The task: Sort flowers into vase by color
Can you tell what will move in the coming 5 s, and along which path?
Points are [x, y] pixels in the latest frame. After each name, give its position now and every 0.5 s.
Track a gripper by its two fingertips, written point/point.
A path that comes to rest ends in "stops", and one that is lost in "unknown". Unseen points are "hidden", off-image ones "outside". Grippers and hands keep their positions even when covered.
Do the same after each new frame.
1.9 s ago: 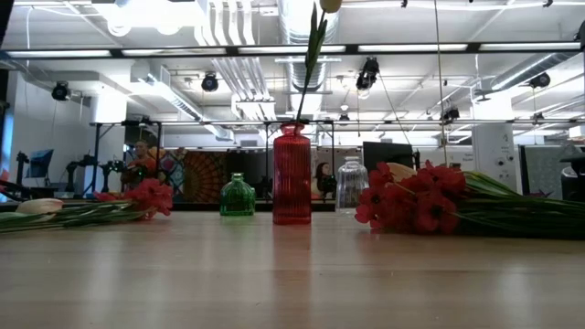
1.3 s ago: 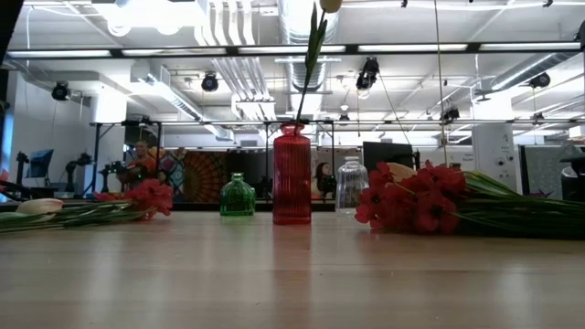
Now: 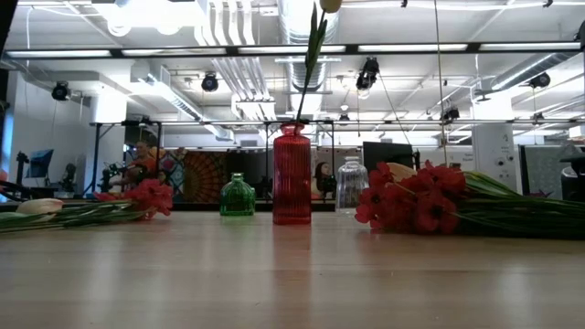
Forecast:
small purple flower bunch: hidden hidden hidden hidden hidden hidden [415, 13] [425, 18] [429, 18] [454, 12] [478, 8]

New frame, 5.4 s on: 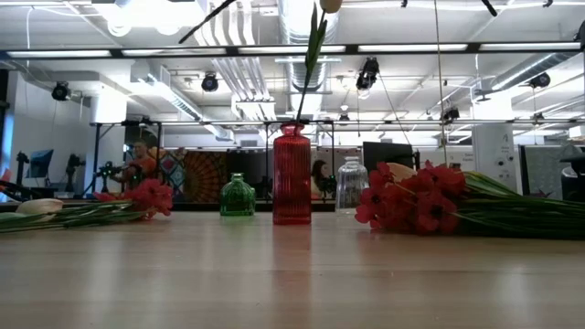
large purple flower bunch: [208, 18] [179, 16] [123, 9] [186, 29] [135, 89] [89, 185] [79, 196] [69, 207] [69, 207] [71, 209] [78, 212]
small purple flower bunch: [489, 7] [498, 6] [532, 11] [452, 11] [452, 10] [439, 8] [393, 12] [347, 16] [349, 11] stops
robot's left gripper: outside outside outside outside [59, 69]/[59, 69] [29, 113]/[22, 115] [136, 42]/[130, 37] [148, 34]/[138, 31] [73, 162]/[73, 163] [66, 204]/[66, 204] [111, 166]/[111, 166]
robot's right gripper: outside outside outside [468, 16]/[469, 17] [467, 19]/[467, 19] [433, 4]/[434, 4] [387, 10]/[387, 11] [357, 32]/[358, 32] stops

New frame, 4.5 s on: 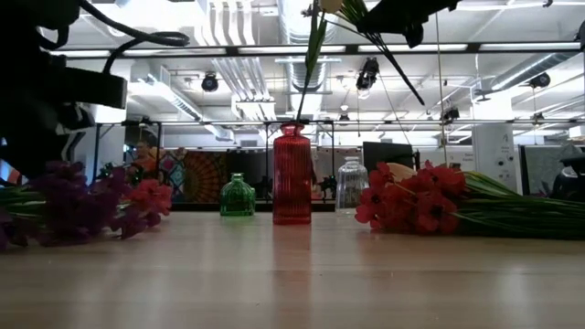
small purple flower bunch: [349, 11] [350, 10] [353, 16] [352, 25] [346, 36] [348, 44] [347, 52] [344, 57] [343, 59] [342, 63] [341, 75]
robot's left gripper: [66, 204]/[66, 204] [111, 166]/[111, 166] [175, 40]/[175, 40] outside outside stops
robot's right gripper: [360, 27]/[360, 28] [361, 30]/[361, 30] [356, 28]/[356, 28] [349, 35]/[349, 35] [341, 48]/[341, 49] [343, 58]/[343, 59] [341, 67]/[341, 68] [339, 73]/[340, 74] [339, 76]/[340, 77] stops

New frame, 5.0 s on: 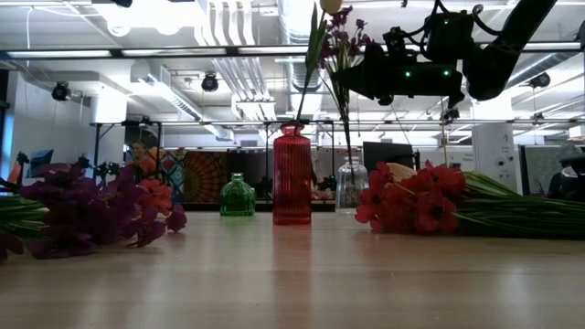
small purple flower bunch: [341, 75] [336, 90] [343, 96] [329, 104] [318, 107] stops
robot's left gripper: outside outside outside outside [178, 14]/[178, 14] [152, 61]/[152, 61] [80, 122]/[80, 122] [37, 137]/[37, 137] [3, 113]/[3, 113] outside outside
robot's right gripper: [337, 75]/[341, 79] [340, 75]/[346, 80] [352, 79]/[360, 85] [361, 86]/[371, 94] [377, 92]/[386, 103] [390, 98]/[397, 114] [408, 89]/[410, 111] [419, 79]/[421, 102] [462, 96]/[467, 116] [540, 85]/[541, 114] [543, 111]/[539, 136]

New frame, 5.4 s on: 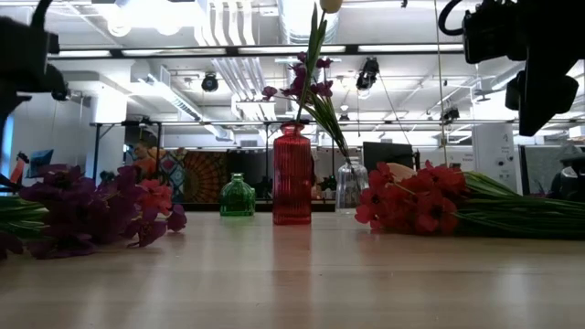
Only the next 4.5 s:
large purple flower bunch: [80, 213] [81, 212] [79, 212] [115, 94] [51, 19] [88, 31] [163, 37] [215, 43] [231, 47] hidden
robot's right gripper: [530, 99]/[525, 128] [530, 99]/[524, 129] [525, 101]/[520, 129] [526, 101]/[518, 129] [477, 73]/[464, 97] outside outside outside outside outside

